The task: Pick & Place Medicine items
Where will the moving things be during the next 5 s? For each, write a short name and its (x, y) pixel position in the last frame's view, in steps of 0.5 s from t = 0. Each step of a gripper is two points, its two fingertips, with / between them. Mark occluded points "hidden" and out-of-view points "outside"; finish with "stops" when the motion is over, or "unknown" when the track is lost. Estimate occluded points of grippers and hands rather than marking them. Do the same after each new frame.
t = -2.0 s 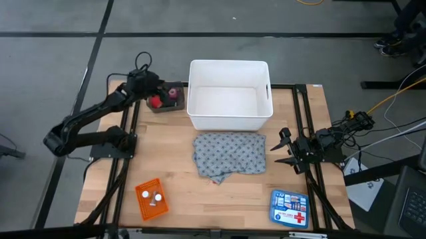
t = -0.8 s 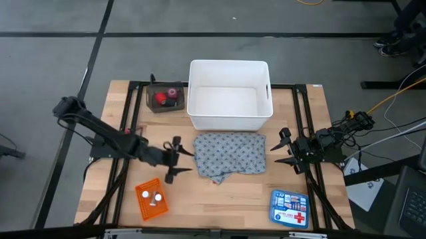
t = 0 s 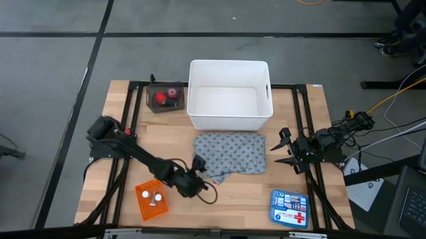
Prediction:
grey patterned cloth: (229, 155) (229, 155) (229, 155) (229, 155) (231, 153) (231, 152) (229, 146) (229, 133) (233, 114) (237, 97) (242, 82)
robot's left gripper: (207, 171)/(201, 181) (208, 162)/(203, 172) (209, 157)/(204, 167) (207, 160)/(207, 161) (214, 163)/(214, 163) (219, 156)/(218, 156) (221, 140)/(221, 140) (229, 117)/(229, 117) (225, 90)/(225, 91) (222, 61)/(222, 62) (222, 56)/(222, 56)

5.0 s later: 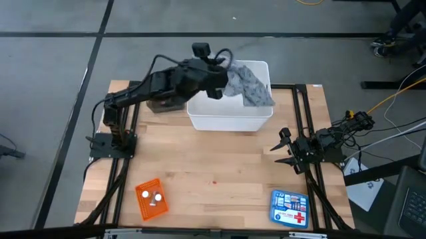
grey patterned cloth: (242, 82) (234, 88) (227, 96) (224, 100) stops
robot's left gripper: (222, 56)/(222, 56) (221, 63)/(221, 64) (218, 79)/(219, 79) (216, 89)/(218, 95) (214, 80)/(216, 90) (215, 75)/(218, 87) (205, 131)/(203, 144) (202, 183)/(197, 195) (209, 187)/(204, 198) (218, 179)/(216, 190) (217, 180)/(215, 187)

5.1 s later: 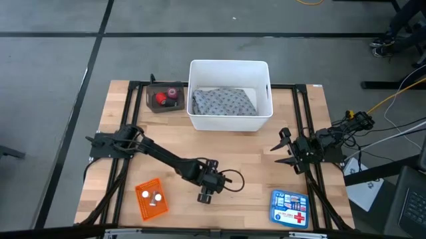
robot's left gripper: (217, 180)/(215, 187) (216, 180)/(214, 186) (214, 181)/(214, 181) (206, 178)/(206, 178) (183, 195)/(183, 195) (166, 211)/(166, 212) (164, 206)/(164, 207) (165, 203)/(163, 209) (183, 190)/(181, 196) (207, 184)/(205, 187) (209, 182)/(207, 185)

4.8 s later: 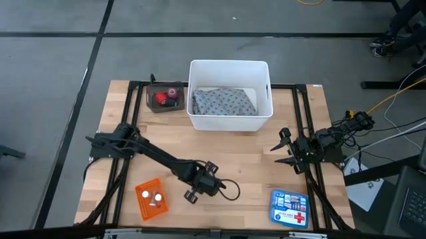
robot's left gripper: (208, 183)/(207, 185) (211, 181)/(209, 184) (210, 183)/(209, 185) (211, 182)/(209, 184) (210, 180)/(210, 181) (203, 180)/(203, 180) (176, 197)/(176, 197) (158, 215)/(158, 215) (158, 215)/(158, 216) (159, 205)/(158, 207) (161, 202)/(159, 207)

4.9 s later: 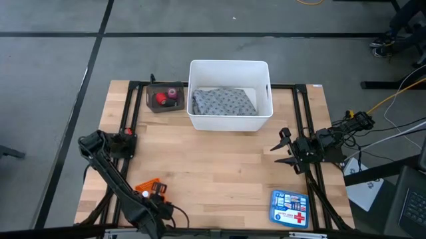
robot's left gripper: (161, 203)/(159, 207) (173, 202)/(170, 209) (172, 188)/(168, 195) (161, 184)/(158, 189) (157, 178)/(154, 182) (155, 173)/(152, 176) (149, 180)/(146, 183) (140, 190)/(136, 192) (149, 181)/(146, 184) (165, 162)/(163, 166) (167, 156)/(164, 160)

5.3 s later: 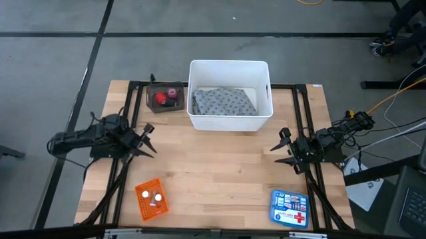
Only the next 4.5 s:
robot's left gripper: (160, 153)/(157, 157) (162, 148)/(159, 152) (168, 131)/(167, 135) (159, 106)/(161, 108) stops

